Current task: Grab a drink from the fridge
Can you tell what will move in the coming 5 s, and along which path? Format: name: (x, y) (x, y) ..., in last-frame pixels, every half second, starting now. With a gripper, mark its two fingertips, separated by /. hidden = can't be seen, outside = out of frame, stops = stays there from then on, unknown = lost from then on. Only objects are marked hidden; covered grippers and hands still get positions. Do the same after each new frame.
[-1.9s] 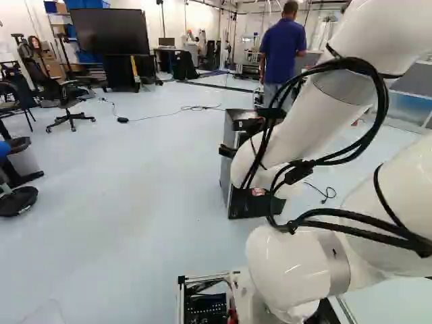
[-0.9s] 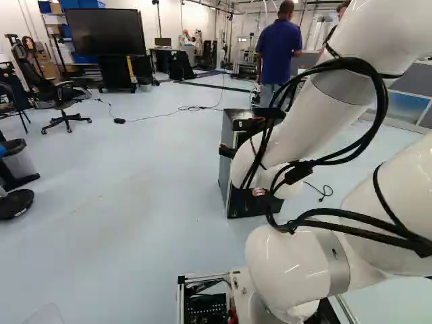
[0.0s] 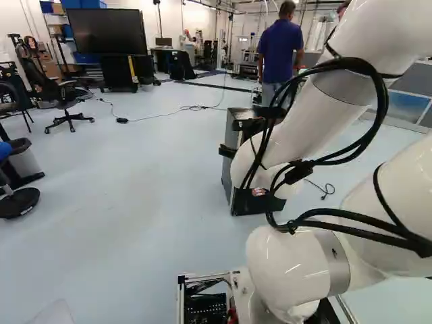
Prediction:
robot gripper: (265, 138)/(265, 162) (265, 138)/(265, 162) (265, 138)/(265, 162) (265, 138)/(265, 162) (263, 138)/(262, 162) (262, 138)/(260, 163) (260, 138)/(257, 163) (260, 140)/(256, 165) (259, 143)/(255, 167) stops

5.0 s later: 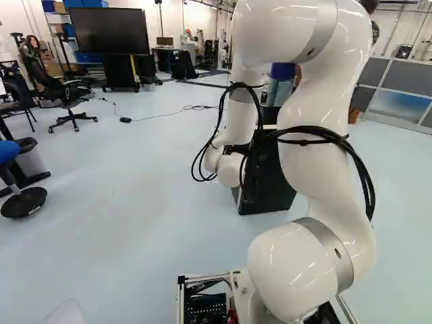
robot gripper: (261, 146)/(255, 170) (263, 146)/(257, 169) (264, 144)/(257, 167) (266, 142)/(259, 165) (268, 141)/(261, 163) (270, 140)/(263, 162) (271, 140)/(265, 162) (273, 140)/(266, 162) (275, 141)/(269, 164) (277, 145)/(271, 169) (277, 150)/(270, 174)

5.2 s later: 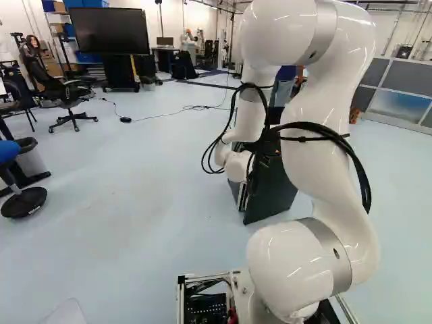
black mini fridge door: (278, 176) (278, 175) (278, 174) (278, 174) (278, 174) (278, 175) (283, 180) (289, 186) (298, 191) (308, 194) (315, 196)
robot gripper: (277, 151)/(270, 176) (275, 149)/(268, 173) (274, 147)/(267, 170) (273, 144)/(266, 168) (274, 143)/(267, 165) (280, 143)/(273, 166) (292, 146)/(283, 170) (305, 150)/(295, 175) (321, 156)/(311, 182) (338, 164)/(331, 190) (348, 167)/(344, 194)

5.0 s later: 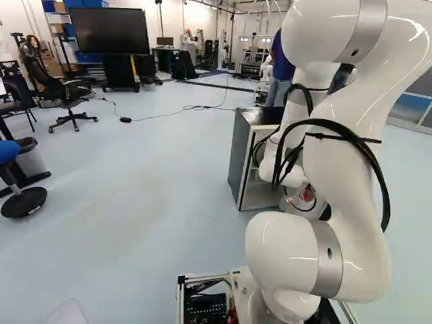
black mini fridge door: (315, 196) (316, 196) (319, 196) (325, 195) (330, 195) (332, 194) (335, 193) stops
robot gripper: (348, 167)/(344, 194) (350, 167)/(348, 194) (357, 168)/(362, 198) (367, 171)/(380, 204) (373, 174)/(386, 207) (378, 174)/(391, 207) (389, 173)/(402, 205) (391, 176)/(404, 208) (380, 176)/(392, 207) (368, 175)/(378, 205) (354, 173)/(358, 203)

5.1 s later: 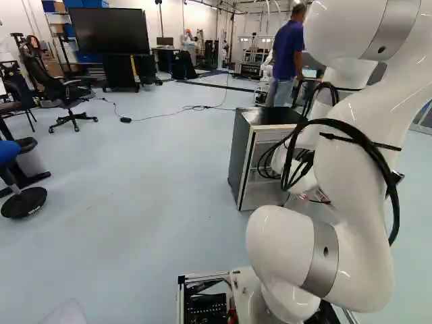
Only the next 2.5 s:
robot gripper: (351, 172)/(354, 202) (330, 164)/(330, 191) (311, 157)/(310, 183) (297, 155)/(298, 179) (288, 155)/(290, 176) (285, 155)/(287, 176)

